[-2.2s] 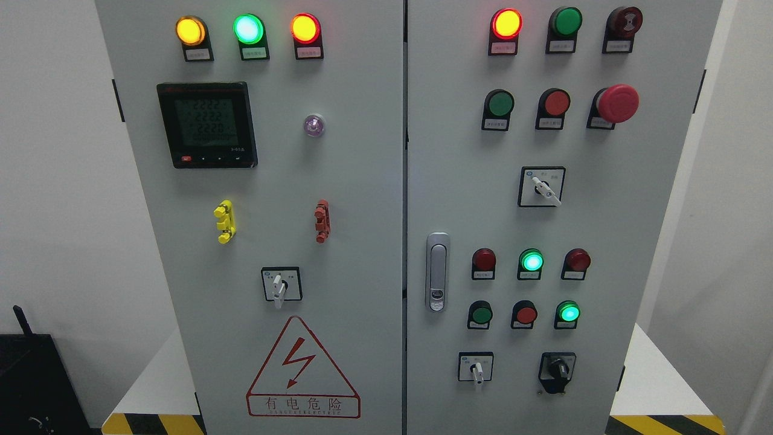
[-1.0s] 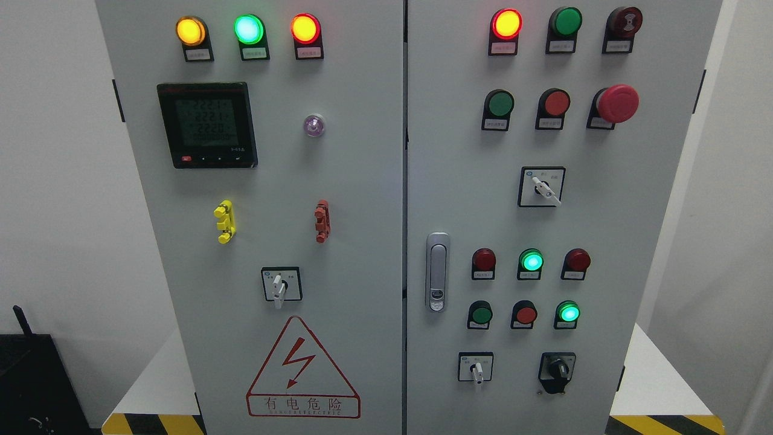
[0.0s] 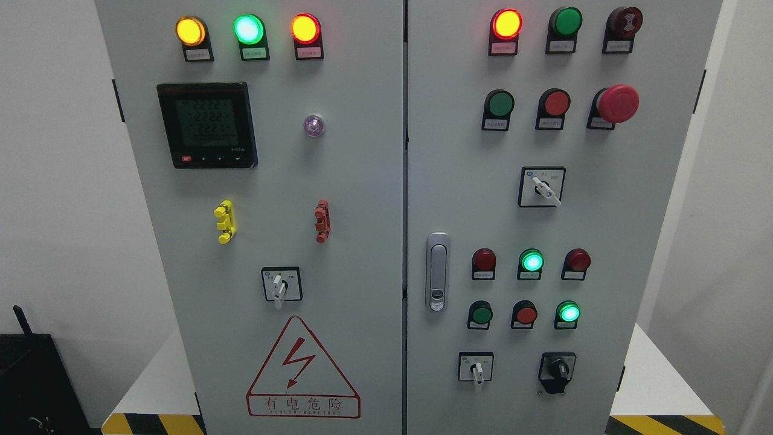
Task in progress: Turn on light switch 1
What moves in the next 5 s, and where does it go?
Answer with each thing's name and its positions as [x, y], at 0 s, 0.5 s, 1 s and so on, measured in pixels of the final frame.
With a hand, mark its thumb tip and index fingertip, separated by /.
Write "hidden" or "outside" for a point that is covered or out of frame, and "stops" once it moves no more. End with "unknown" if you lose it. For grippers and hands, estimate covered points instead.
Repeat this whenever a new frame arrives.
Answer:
grey robot hand: outside outside outside outside outside outside [275, 404]/[255, 400] [281, 387]/[261, 382] [287, 370]/[267, 364] [287, 354]/[268, 350] [282, 344]/[264, 340]

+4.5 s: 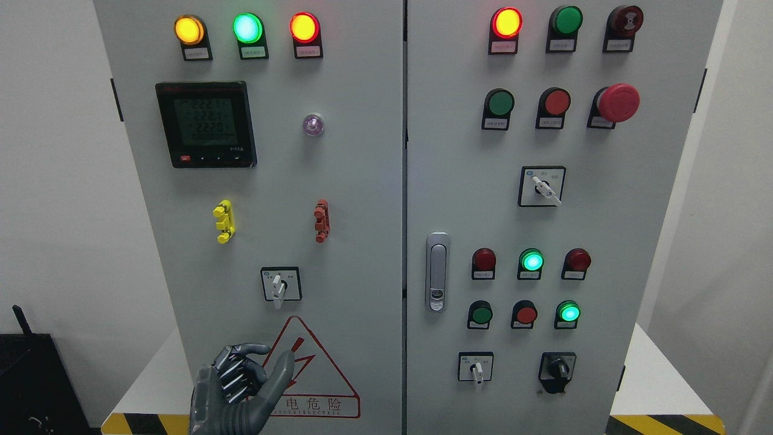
grey robot hand: [287, 354]/[268, 349] [282, 344]/[264, 340] [276, 334]/[260, 331] [274, 324]/[258, 322] [275, 314]/[260, 314] [279, 301]/[262, 303] [290, 297]/[272, 300] [293, 295]/[274, 298] [292, 292]/[273, 297] stops

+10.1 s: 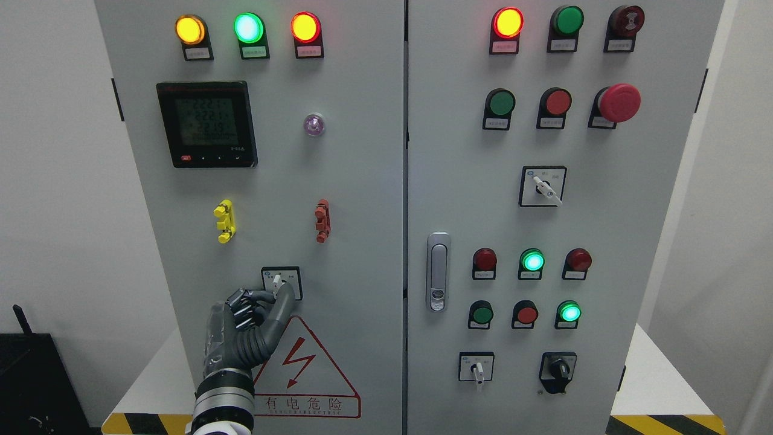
grey robot hand: [287, 285]/[274, 296] [287, 285]/[274, 297] [287, 286]/[270, 295] [283, 283]/[266, 294] [280, 281]/[266, 294] [284, 278]/[266, 294] [287, 276]/[267, 294] [287, 281]/[268, 299] [279, 298]/[263, 317] [263, 364]/[248, 372] outside

